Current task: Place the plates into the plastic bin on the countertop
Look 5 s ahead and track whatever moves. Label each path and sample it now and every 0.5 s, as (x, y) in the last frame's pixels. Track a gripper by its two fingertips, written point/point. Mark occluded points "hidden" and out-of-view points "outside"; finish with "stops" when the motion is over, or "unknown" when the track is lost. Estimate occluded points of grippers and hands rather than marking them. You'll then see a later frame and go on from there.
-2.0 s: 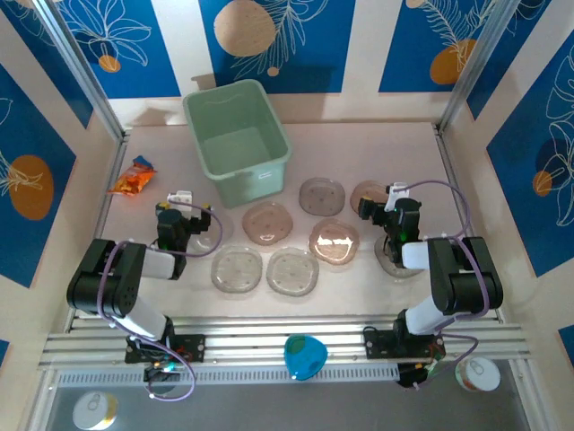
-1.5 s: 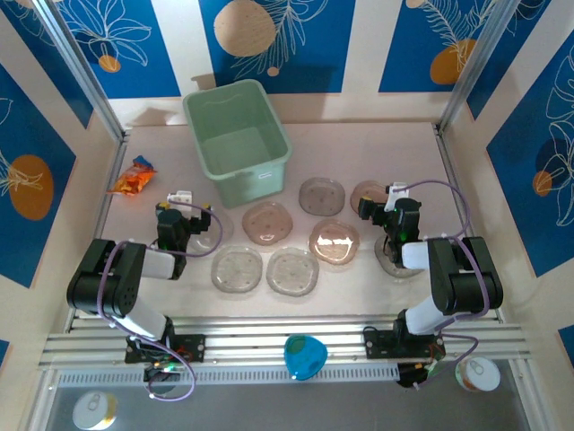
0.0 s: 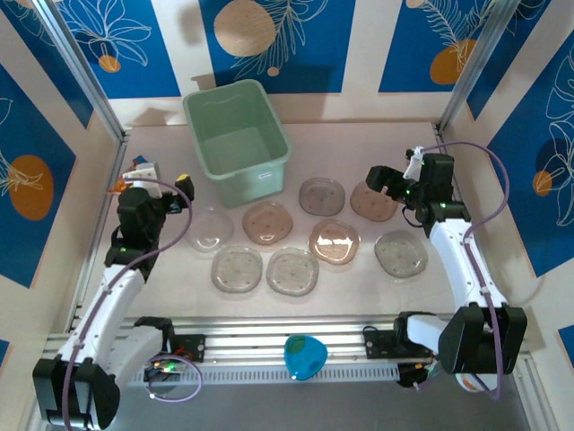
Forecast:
smoky purple plate: (322, 197) (322, 197) (322, 197) (322, 197) (322, 197) (322, 197) (322, 198) (320, 198) (322, 198) (333, 181) (353, 181)
pink translucent plate: (373, 200) (373, 200) (375, 201) (375, 201) (374, 201) (375, 204) (377, 210) (379, 214) stops
robot's left gripper: (147, 182)/(182, 177) (166, 176)/(196, 166) (178, 184)/(206, 175) (185, 181)/(213, 172) (182, 179)/(211, 170) (181, 183)/(211, 173) (180, 183)/(210, 174) (181, 184)/(211, 175) (182, 184)/(212, 175) (178, 177)/(210, 170) (180, 172)/(211, 166)
robot's right gripper: (371, 174)/(394, 183) (355, 191)/(371, 200) (337, 197)/(350, 203) (338, 201)/(350, 207) (339, 207)/(350, 213) (337, 210)/(347, 214) (341, 209)/(346, 211) (341, 206)/(344, 208) (343, 205)/(345, 206) (357, 190)/(357, 191) (378, 193)/(379, 193)

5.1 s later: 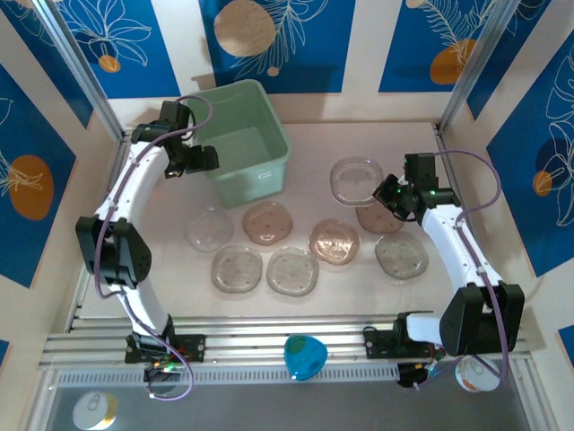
green plastic bin: (239, 143) (239, 143) (247, 143) (257, 143) (267, 143) (278, 142) (280, 142) (279, 142) (275, 144) stops
smoky purple plate: (357, 181) (355, 184) (354, 185) (357, 178) (361, 169) (365, 160) (359, 161) (353, 163) (348, 161) (344, 160) (342, 155)
pink translucent plate: (267, 223) (267, 223) (267, 223) (268, 225) (269, 227) (271, 229) (271, 230) (271, 230) (269, 232) stops
robot's left gripper: (183, 171)/(211, 166) (197, 177)/(218, 173) (212, 177)/(225, 175) (239, 178)/(250, 173) (266, 180)/(283, 171) (240, 152)/(271, 142) (210, 144)/(237, 135) (215, 145)/(236, 138) (221, 154)/(236, 146) (230, 158)/(238, 151) (250, 161)/(253, 157)
robot's right gripper: (380, 194)/(380, 195) (379, 197)/(379, 197) (378, 197)/(378, 197) (382, 198)/(382, 199) (390, 189)/(390, 190) (392, 174)/(392, 174) (382, 175)/(382, 176) (379, 177)/(380, 177) (374, 176)/(374, 176) (369, 173)/(369, 174) (366, 169)/(366, 169)

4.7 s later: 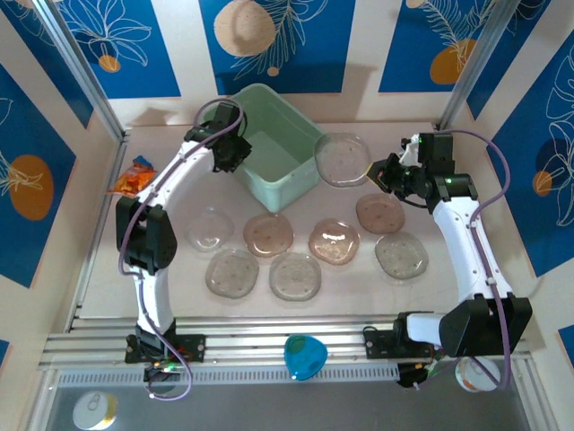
green plastic bin: (273, 145) (277, 147) (279, 147) (279, 147) (279, 147) (279, 147) (280, 149) (283, 154) (287, 160) stops
smoky purple plate: (343, 160) (341, 151) (332, 141) (310, 128) (289, 124) (281, 132) (283, 141) (283, 146) (282, 151) (279, 152) (277, 155)
robot's left gripper: (238, 162)/(244, 155) (255, 163)/(259, 157) (255, 168)/(267, 152) (220, 142)/(243, 124) (182, 124)/(211, 116) (204, 135)/(229, 131) (215, 137)/(230, 134) (223, 155)/(234, 150) (223, 167)/(239, 158) (214, 149)/(240, 143) (218, 151)/(241, 150)
robot's right gripper: (367, 173)/(367, 174) (366, 167)/(366, 167) (359, 152)/(360, 152) (337, 141)/(337, 141) (308, 137)/(309, 137) (301, 143)/(302, 144) (304, 149)/(305, 150) (307, 154)/(308, 155) (306, 158)/(306, 158) (300, 163)/(301, 163) (295, 165)/(295, 165)

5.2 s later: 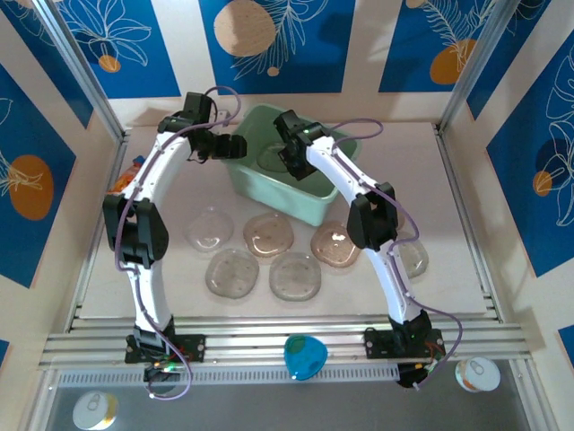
robot's left gripper: (221, 154)/(243, 153) (226, 160)/(246, 159) (225, 160)/(246, 158) (211, 145)/(237, 140) (184, 149)/(211, 139) (152, 199)/(179, 183) (154, 240)/(179, 222) (165, 252)/(185, 235) (180, 251)/(194, 238) (189, 244)/(196, 238) (191, 235)/(192, 234)
robot's right gripper: (294, 169)/(295, 169) (288, 171)/(288, 171) (282, 159)/(291, 175) (281, 138)/(298, 165) (287, 133)/(311, 157) (301, 139)/(331, 157) (304, 160)/(332, 174) (301, 160)/(324, 171) (300, 161)/(321, 173) (303, 166)/(322, 177) (303, 169)/(322, 181)

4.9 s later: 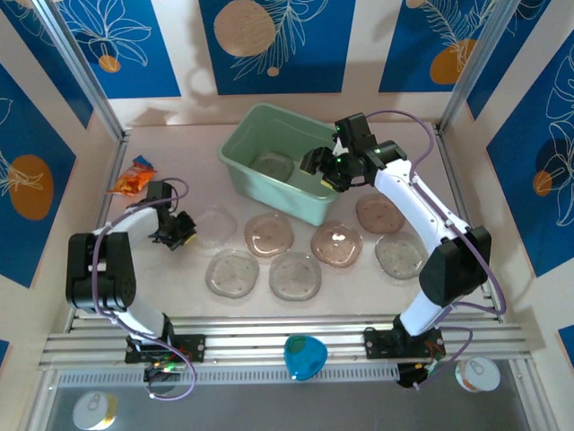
clear plate: (213, 226) (200, 206) (188, 174) (199, 149) (218, 140) (234, 133) (238, 132) (248, 126) (274, 111) (284, 116) (278, 125)
robot's left gripper: (192, 237)/(193, 236) (183, 219)/(183, 219) (164, 185)/(164, 185) (184, 161)/(184, 161) (206, 153)/(206, 153) (214, 150)/(214, 150) (216, 152)/(216, 152) (208, 162)/(223, 144) (193, 160)/(210, 141) (203, 171)/(221, 155) (211, 162)/(230, 149)
robot's right gripper: (304, 169)/(322, 181) (301, 169)/(320, 180) (282, 167)/(300, 175) (255, 166)/(269, 172) (252, 151)/(265, 159) (253, 150)/(262, 156) (257, 149)/(258, 150) (266, 145)/(267, 146) (297, 128)/(298, 128) (303, 130)/(304, 131) (296, 141)/(296, 142)

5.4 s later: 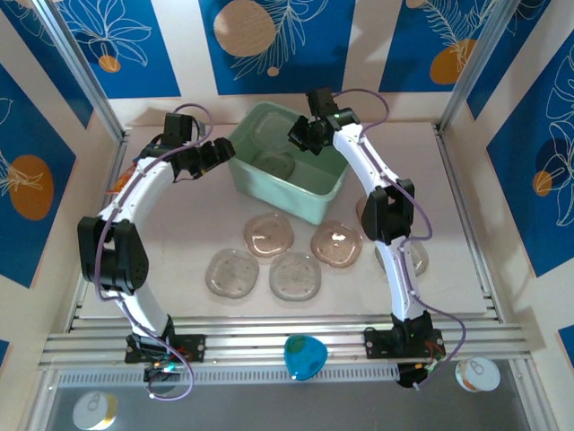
clear plate: (274, 132) (272, 140) (270, 148) (273, 156) (274, 161) stops
robot's left gripper: (211, 166)/(231, 154) (213, 166)/(231, 156) (214, 166)/(232, 156) (216, 166)/(234, 157) (217, 166)/(235, 157) (213, 170)/(232, 160) (203, 173)/(225, 165) (195, 227)/(217, 220) (194, 264)/(212, 259) (201, 269)/(218, 267) (203, 272)/(216, 270)
robot's right gripper: (293, 142)/(294, 142) (289, 143)/(289, 143) (286, 156)/(287, 156) (287, 164)/(287, 164) (286, 167)/(289, 168) (281, 161)/(293, 171) (274, 138)/(295, 152) (288, 143)/(311, 155) (300, 176)/(323, 185) (304, 179)/(326, 187) (305, 179)/(326, 187)

